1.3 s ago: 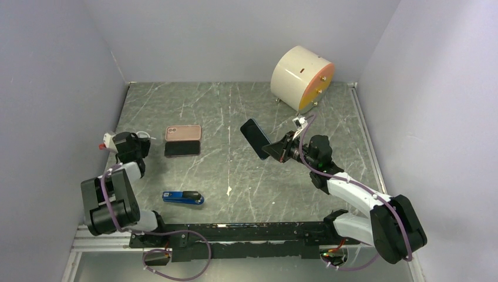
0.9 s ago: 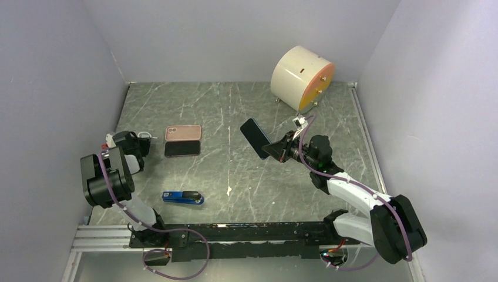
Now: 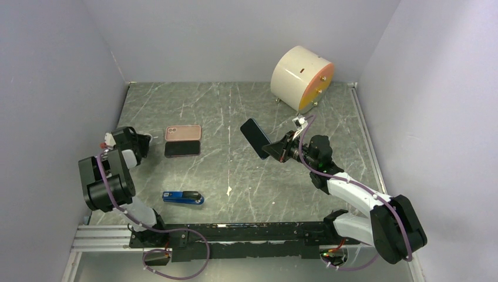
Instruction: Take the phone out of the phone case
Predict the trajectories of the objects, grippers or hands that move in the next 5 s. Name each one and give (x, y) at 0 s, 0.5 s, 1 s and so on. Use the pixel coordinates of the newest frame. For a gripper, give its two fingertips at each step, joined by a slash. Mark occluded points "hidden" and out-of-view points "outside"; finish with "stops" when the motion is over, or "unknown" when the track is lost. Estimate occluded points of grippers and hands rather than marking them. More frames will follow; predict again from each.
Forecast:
black phone with blue edges: (256, 139) (256, 139) (256, 139) (256, 138) (255, 136) (253, 134) (252, 132) (249, 131) (240, 130) (193, 129) (154, 140)
robot's left gripper: (147, 148)/(149, 138) (147, 144)/(148, 141) (149, 143)/(149, 142) (150, 147)/(154, 136) (164, 137)/(173, 122) (208, 135)/(219, 129) (236, 133)/(242, 133) (245, 131)/(245, 131) (233, 129)/(233, 129) (186, 130)/(187, 130) (148, 143)/(148, 142)
robot's right gripper: (263, 146)/(264, 146) (264, 146)/(265, 146) (264, 146)/(265, 146) (264, 146)/(265, 146) (263, 146)/(264, 145) (261, 142)/(262, 142) (256, 143)/(257, 143) (256, 142)/(256, 141) (259, 144)/(266, 138) (275, 142)/(290, 138) (286, 139)/(304, 139)

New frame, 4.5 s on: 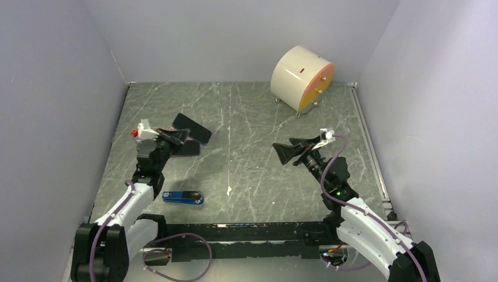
black phone with blue edges: (192, 129) (153, 140) (144, 153) (146, 154) (146, 156) (146, 155) (147, 151) stops
robot's left gripper: (187, 130)/(187, 130) (148, 142)/(148, 142) (139, 155)/(139, 155) (141, 156)/(141, 155) (140, 165)/(140, 153) (142, 166)/(142, 151) (144, 161)/(143, 144) (145, 160)/(143, 141) (143, 157)/(144, 138) (132, 131)/(152, 117) (111, 155)/(136, 142)
robot's right gripper: (275, 143)/(290, 138) (286, 139)/(304, 139) (287, 139)/(305, 140) (286, 139)/(305, 140) (286, 139)/(305, 140) (286, 139)/(305, 140) (286, 139)/(305, 140) (286, 140)/(304, 140) (290, 139)/(309, 140) (311, 129)/(333, 133) (326, 136)/(349, 139)

